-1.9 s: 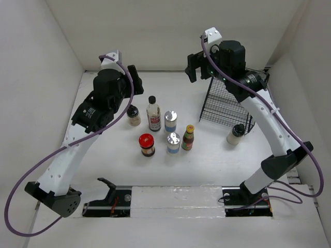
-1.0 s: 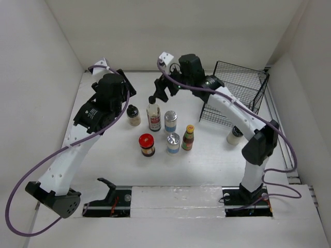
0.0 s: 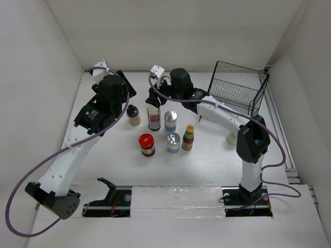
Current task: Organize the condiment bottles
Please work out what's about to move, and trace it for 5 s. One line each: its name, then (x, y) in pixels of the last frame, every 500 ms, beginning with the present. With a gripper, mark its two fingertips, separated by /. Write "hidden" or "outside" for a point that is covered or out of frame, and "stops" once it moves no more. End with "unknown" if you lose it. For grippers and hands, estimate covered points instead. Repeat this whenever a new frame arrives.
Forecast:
tall clear bottle with red label: (154, 114) (154, 107) (171, 73) (223, 52) (234, 56) (232, 63) (222, 78) (221, 81) stops
robot's left gripper: (116, 92)/(129, 85) (116, 91)/(129, 85) (115, 90)/(128, 84) (114, 90)/(127, 83) (116, 89)/(129, 83) (118, 90)/(131, 83) (121, 89)/(133, 83) (123, 90)/(136, 84) (127, 90)/(134, 86) (131, 94)/(140, 90) (133, 97)/(141, 94)
robot's right gripper: (146, 101)/(150, 94) (145, 100)/(149, 95) (165, 43)/(170, 39) (223, 19)/(231, 17) (236, 28)/(243, 27) (234, 34)/(241, 32) (221, 60)/(227, 59) (219, 59)/(233, 58) (216, 60)/(216, 60) (186, 135)/(198, 123) (184, 131)/(191, 124)

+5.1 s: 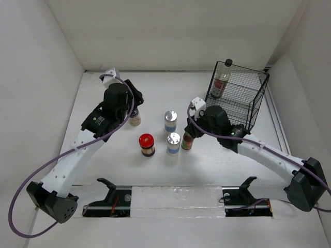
yellow-capped sauce bottle: (188, 138) (201, 119) (237, 66) (249, 69) (243, 74) (236, 90) stops
silver-lidded shaker with blue label: (170, 122) (170, 122) (170, 122) (170, 122) (170, 122) (170, 122) (170, 122) (170, 122) (170, 121) (170, 121) (208, 77)
robot's left gripper: (132, 97)/(140, 93) (134, 93)/(142, 89) (137, 94)/(145, 91) (136, 97)/(145, 94) (137, 98)/(145, 95) (138, 99)/(146, 96) (139, 98)/(147, 95) (139, 97)/(142, 96) (134, 99)/(146, 94) stops
robot's right gripper: (185, 129)/(190, 125) (196, 101)/(202, 97) (241, 53)/(250, 52) (254, 48)/(263, 48) (244, 58)/(252, 58) (236, 78)/(243, 78) (238, 69)/(250, 69) (176, 110)/(188, 98) (169, 127)/(180, 115) (165, 121)/(173, 113) (211, 70)/(225, 66)

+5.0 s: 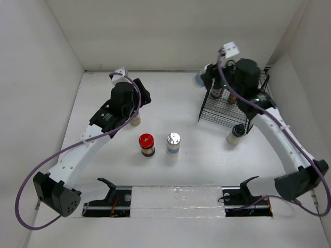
silver-lidded shaker with blue label: (205, 76) (238, 85) (227, 88) (219, 96) stops
silver-lidded shaker with blue label: (173, 144) (173, 144) (173, 144) (173, 144) (173, 144) (173, 144) (174, 143) (177, 141) (235, 89) (241, 86) (240, 84)
robot's left gripper: (136, 97)/(148, 93) (139, 93)/(152, 89) (139, 93)/(151, 89) (138, 93)/(151, 89) (138, 93)/(151, 89) (135, 95)/(147, 91) (130, 95)/(142, 91) (129, 94)/(142, 90) (139, 89)/(152, 87) (138, 95)/(151, 93) (137, 101)/(150, 99)
robot's right gripper: (200, 76)/(213, 70) (235, 77)/(249, 77) (224, 81)/(236, 80) (213, 91)/(224, 89) (213, 85)/(227, 83) (180, 142)/(189, 127) (168, 150)/(177, 135) (171, 139)/(179, 130) (232, 81)/(247, 78) (240, 78)/(254, 78) (238, 74)/(252, 73)

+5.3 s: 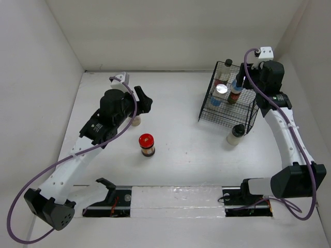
silver-lidded shaker with blue label: (239, 83) (238, 90) (235, 94) (234, 99) (234, 102) hidden (234, 102) stops
red-lidded dark sauce jar: (147, 145) (147, 145) (147, 145) (147, 145) (147, 145) (147, 145) (147, 145) (147, 145) (157, 133) (211, 106) (249, 93)
robot's left gripper: (138, 101)/(151, 100) (139, 102)/(153, 100) (140, 101)/(154, 99) (141, 101)/(154, 99) (141, 100)/(154, 99) (125, 91)/(141, 86) (112, 89)/(129, 80) (112, 94)/(129, 86) (118, 98)/(134, 91) (144, 100)/(161, 98) (157, 103)/(174, 104)
robot's right gripper: (238, 75)/(252, 75) (236, 83)/(250, 81) (231, 87)/(244, 86) (231, 95)/(243, 96) (233, 86)/(246, 86) (167, 130)/(177, 115) (147, 151)/(154, 134) (140, 148)/(146, 135) (147, 141)/(153, 129) (211, 93)/(226, 87) (252, 81)/(269, 80)

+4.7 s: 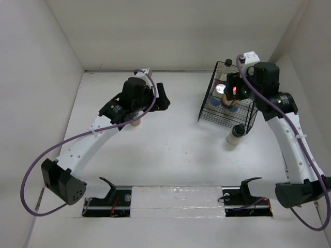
red-lidded dark sauce jar: (232, 97) (256, 91) (258, 86) (257, 89) (254, 95) (254, 96) (248, 103) (244, 106) stops
robot's left gripper: (152, 103)/(169, 102) (157, 103)/(174, 104) stops
robot's right gripper: (225, 89)/(241, 86) (256, 80)/(272, 81) (253, 77)/(268, 77) (253, 78)/(268, 79) (250, 86)/(265, 87) (250, 84)/(265, 85) (244, 96)/(258, 97) (241, 94)/(258, 96) (238, 108)/(253, 109) (233, 129)/(246, 130) (237, 126)/(242, 126)

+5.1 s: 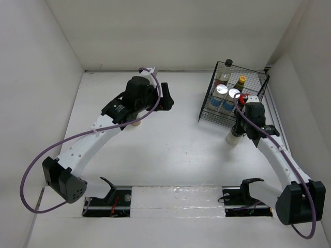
black-capped bottle of white powder: (235, 134) (224, 115) (215, 101) (213, 110) stops
black-capped bottle of beige spice: (133, 116) (133, 116) (133, 116) (133, 116) (133, 116) (133, 116) (133, 116) (140, 120) (184, 110) (237, 112) (242, 107)
robot's left gripper: (156, 101)/(173, 102) (152, 98)/(169, 98) (152, 98)/(169, 98) (151, 98)/(168, 97) (143, 83)/(162, 79) (111, 70)/(131, 61) (120, 74)/(141, 67) (124, 81)/(145, 75) (127, 69)/(148, 63) (142, 72)/(164, 68) (147, 79)/(167, 75)
robot's right gripper: (236, 126)/(242, 126) (228, 108)/(234, 107) (218, 89)/(222, 88) (213, 99)/(218, 98) (206, 91)/(217, 89) (141, 117)/(150, 105) (125, 111)/(131, 102) (129, 110)/(131, 106) (176, 101)/(180, 97) (237, 97)/(242, 96) (244, 92)/(249, 93)

